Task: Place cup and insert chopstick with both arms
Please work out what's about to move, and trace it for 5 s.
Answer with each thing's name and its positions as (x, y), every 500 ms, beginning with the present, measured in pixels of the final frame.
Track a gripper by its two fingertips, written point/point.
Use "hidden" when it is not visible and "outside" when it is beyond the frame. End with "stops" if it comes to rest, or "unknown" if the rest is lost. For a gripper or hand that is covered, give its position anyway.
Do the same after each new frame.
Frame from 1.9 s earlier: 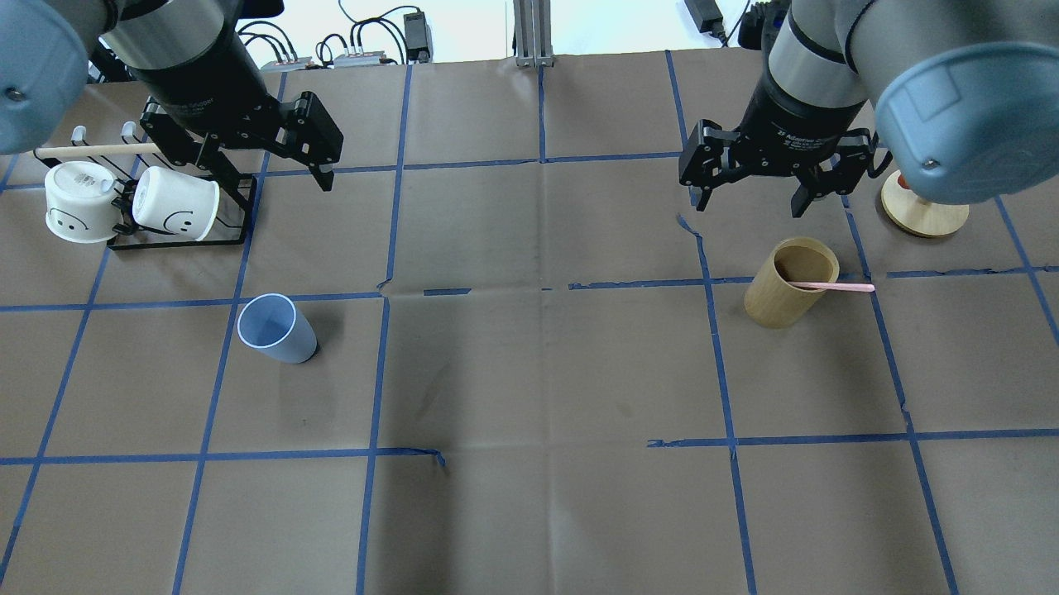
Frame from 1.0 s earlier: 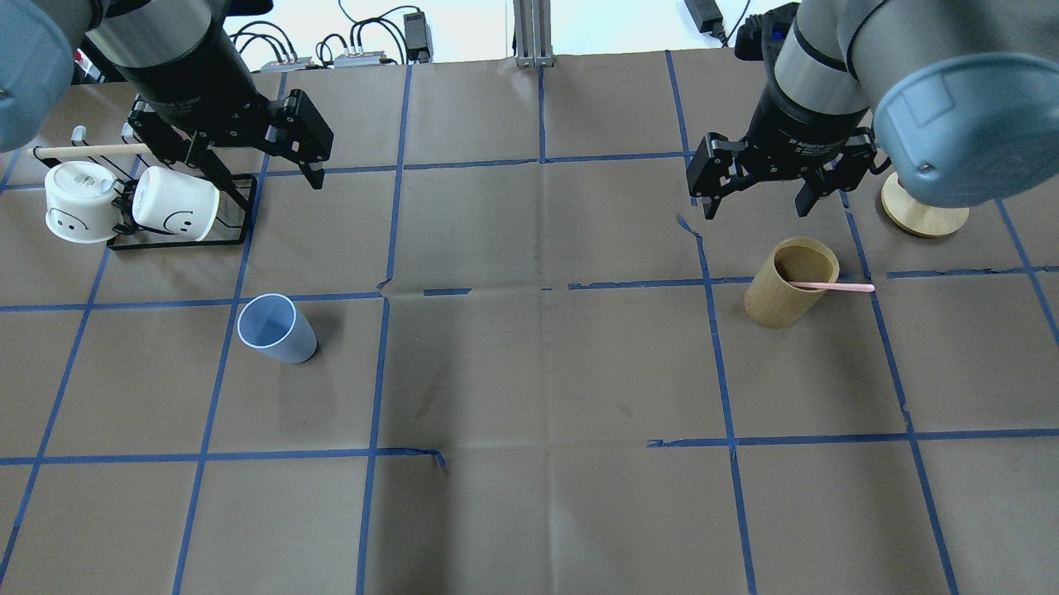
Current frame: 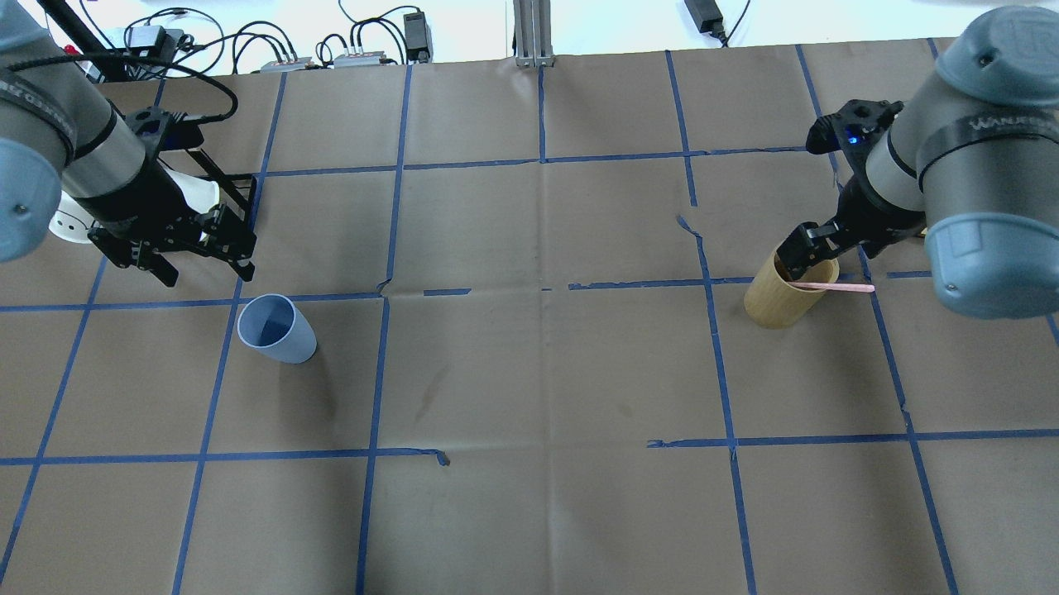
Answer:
light blue cup: (276, 329) (276, 329) (276, 329) (277, 328) (282, 323) (294, 303) (388, 253) (460, 243) (515, 260) (539, 268) (539, 268)
pink chopstick: (822, 286) (822, 286) (822, 286) (822, 286) (823, 284) (824, 280) (831, 269) (844, 249) (860, 223) (857, 202) (839, 184)
tan wooden cup: (791, 283) (791, 283) (791, 283) (791, 283) (791, 283) (791, 283) (795, 281) (802, 275) (813, 264) stops
robot's left gripper: (177, 279)/(248, 273) (206, 317)/(270, 313) (218, 325)/(279, 321) (227, 331)/(283, 327) (256, 331)/(261, 330) (264, 307)/(267, 307) (342, 245)/(345, 244) (466, 241)/(469, 240) (513, 265)/(516, 264) (512, 278)/(519, 276) (477, 261)/(530, 249)
robot's right gripper: (793, 268)/(863, 249) (812, 298)/(879, 278) (813, 301)/(879, 282) (818, 300)/(868, 286) (834, 293)/(851, 288) (843, 283)/(850, 282) (847, 275)/(853, 274) (864, 248)/(871, 246) (877, 224)/(884, 222) (902, 191)/(910, 190) (870, 179)/(878, 179)

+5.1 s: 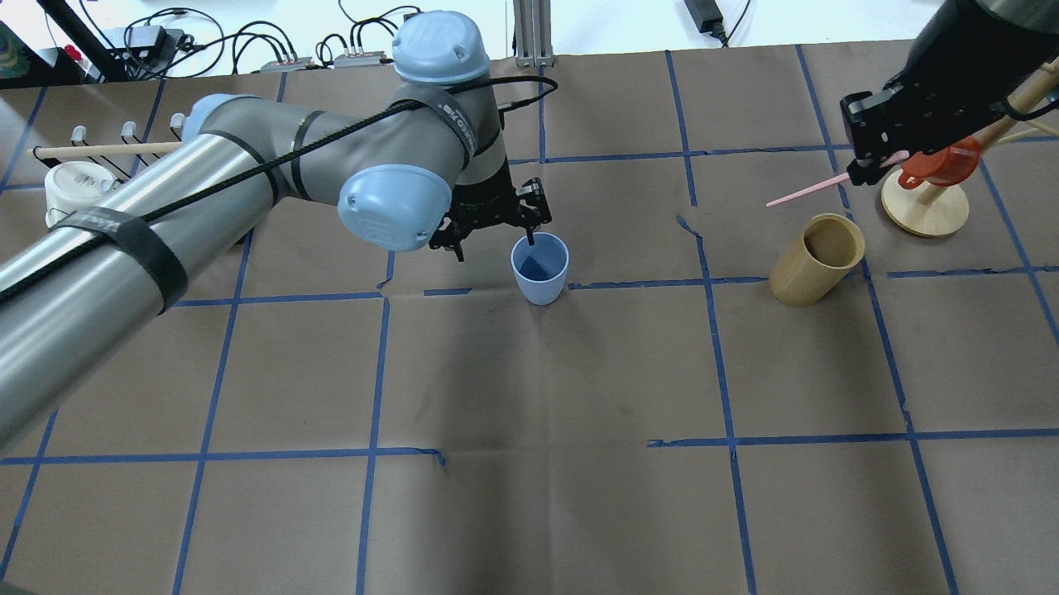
pink chopstick: (836, 180) (756, 156) (688, 165) (613, 184) (563, 208) (544, 227) (543, 239) (543, 243) (544, 273) stops
robot's left gripper: (463, 254)/(524, 240) (348, 225)/(424, 216) (256, 223)/(337, 217) (231, 223)/(314, 218) (227, 223)/(311, 219) (226, 224)/(310, 219) stops
robot's right gripper: (856, 176)/(864, 176) (769, 147)/(777, 147) (697, 159)/(705, 159) (618, 181)/(626, 181) (558, 201)/(566, 202) (545, 223)/(552, 223) (544, 233)/(551, 234) (542, 237)/(549, 237) (530, 235)/(565, 238) (523, 194)/(598, 199) (566, 179)/(645, 169)

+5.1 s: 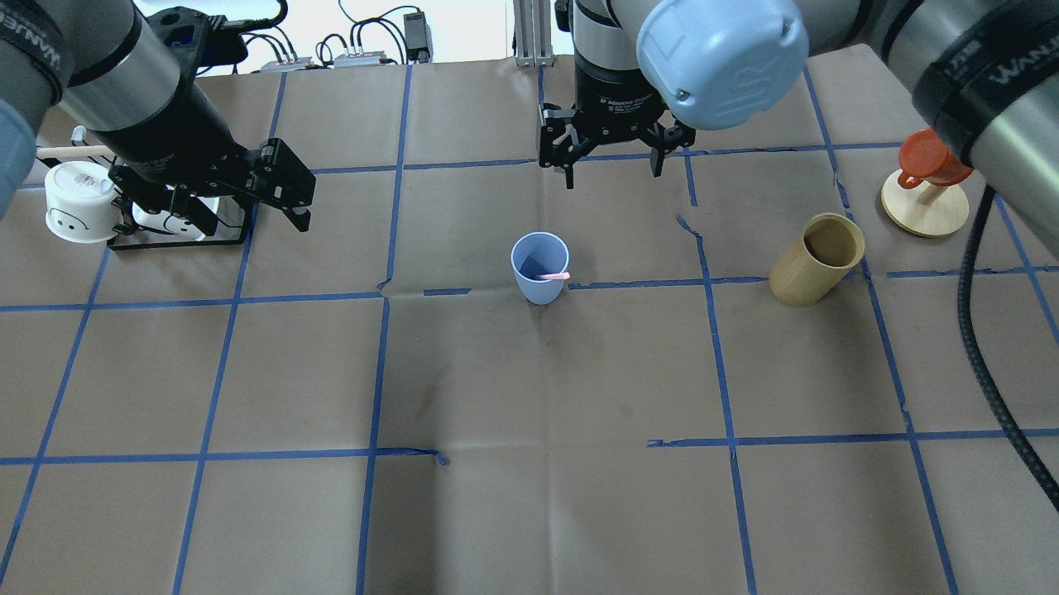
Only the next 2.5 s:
robot's right gripper: (576, 182)/(655, 172) (683, 215)/(771, 202) (757, 240)/(850, 230) (755, 245)/(850, 238) (750, 259)/(845, 256) (746, 255)/(842, 261)

